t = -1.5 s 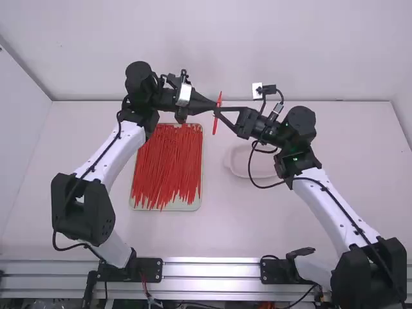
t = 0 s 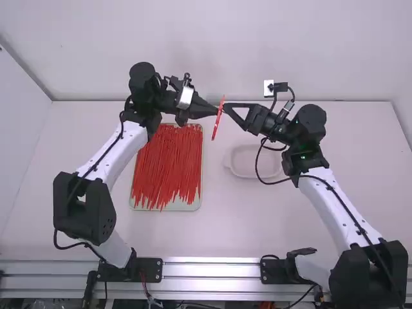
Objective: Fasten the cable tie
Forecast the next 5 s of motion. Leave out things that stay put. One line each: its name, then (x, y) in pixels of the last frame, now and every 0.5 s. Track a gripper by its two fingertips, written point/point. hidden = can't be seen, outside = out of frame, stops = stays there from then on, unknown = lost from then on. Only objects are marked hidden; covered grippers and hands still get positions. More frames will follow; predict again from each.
red cable tie: (218, 120) (219, 122) (220, 124) (220, 124) (223, 127) (223, 129) (222, 134) (222, 137) (223, 139) (228, 134) (235, 126)
robot's left gripper: (221, 112)/(221, 112) (225, 115)/(225, 115) (224, 115)/(224, 115) (224, 115)/(224, 115) (227, 117)/(227, 117) (227, 118)/(227, 118) (226, 125)/(226, 125) (225, 130)/(225, 130) (223, 141)/(223, 141) (221, 150)/(221, 150) (220, 159)/(220, 159)
robot's right gripper: (224, 106)/(227, 106) (225, 106)/(226, 106) (225, 106)/(226, 106) (225, 105)/(227, 105) (226, 104)/(226, 104) (226, 105)/(226, 105) (224, 110)/(224, 110) (224, 110)/(224, 110) (227, 110)/(227, 110) (241, 101)/(241, 101) (249, 93)/(249, 93)

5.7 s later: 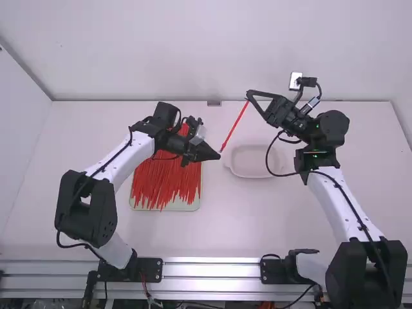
red cable tie: (234, 129) (234, 130) (234, 131) (233, 133) (233, 134) (235, 132) (237, 128) (239, 124) (239, 120) (236, 110) (233, 105)
robot's left gripper: (220, 157)/(220, 157) (221, 156)/(221, 156) (221, 153)/(221, 153) (222, 143)/(220, 150) (227, 138)/(223, 150) (230, 140)/(225, 153) (233, 142)/(229, 152) (233, 149)/(233, 149) (233, 146)/(233, 146) (232, 132)/(232, 132) (229, 130)/(229, 130)
robot's right gripper: (248, 93)/(248, 93) (247, 94)/(247, 94) (246, 96)/(246, 96) (245, 99)/(245, 99) (244, 99)/(244, 99) (246, 97)/(246, 97) (248, 95)/(248, 95) (248, 94)/(249, 94) (241, 109)/(243, 112) (229, 118)/(231, 119) (229, 120)/(230, 120)

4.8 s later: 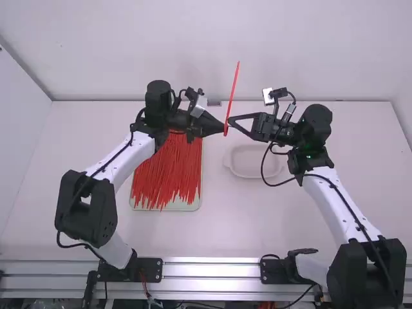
red cable tie: (231, 103) (235, 107) (234, 110) (248, 133) (259, 147) (259, 141) (258, 146) (258, 145) (252, 156) (257, 160) (257, 160)
robot's left gripper: (228, 128)/(228, 128) (231, 133)/(231, 133) (232, 120)/(227, 144) (205, 115)/(208, 130) (189, 113)/(195, 124) (176, 117)/(191, 119) (173, 118)/(190, 119) (173, 118)/(190, 119) (173, 118)/(190, 119) (165, 133)/(184, 131) (154, 128)/(176, 126)
robot's right gripper: (229, 120)/(230, 120) (225, 121)/(225, 121) (226, 124)/(226, 124) (239, 141)/(239, 141) (252, 154)/(252, 154) (251, 148)/(251, 148) (250, 152)/(250, 152) (250, 151)/(250, 151) (246, 144)/(266, 152) (252, 146)/(274, 155) (251, 148)/(276, 152)

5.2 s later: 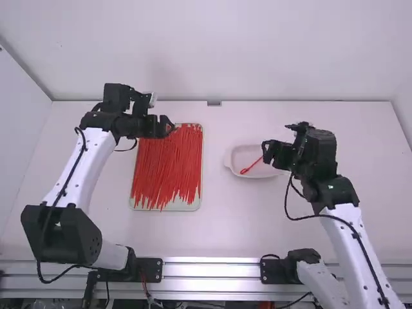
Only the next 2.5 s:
robot's left gripper: (152, 127)/(174, 127) (140, 123)/(158, 125) (126, 126)/(136, 126) (130, 150)/(130, 150) (133, 169)/(133, 169) (137, 180)/(137, 180)
robot's right gripper: (262, 143)/(286, 147) (292, 146)/(312, 148) (296, 165)/(304, 165) (294, 178)/(295, 178) (297, 176)/(297, 176) (297, 176)/(297, 176)

